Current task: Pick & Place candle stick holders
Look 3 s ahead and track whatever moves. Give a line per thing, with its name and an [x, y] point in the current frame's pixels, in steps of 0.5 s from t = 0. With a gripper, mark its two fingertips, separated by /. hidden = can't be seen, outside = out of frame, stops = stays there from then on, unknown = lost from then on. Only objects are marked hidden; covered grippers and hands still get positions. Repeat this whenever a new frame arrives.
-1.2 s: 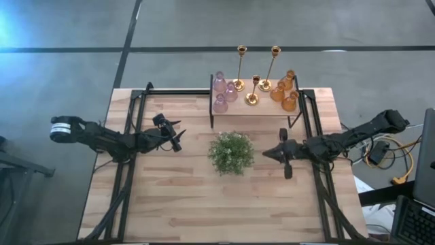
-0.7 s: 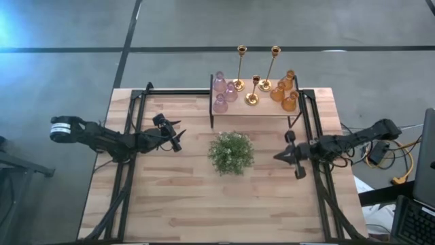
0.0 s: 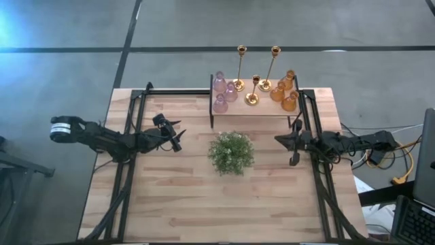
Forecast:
robot's left gripper: [182, 122]/[186, 129] [177, 120]/[182, 128] [176, 129]/[178, 138] [173, 135]/[173, 144] stops

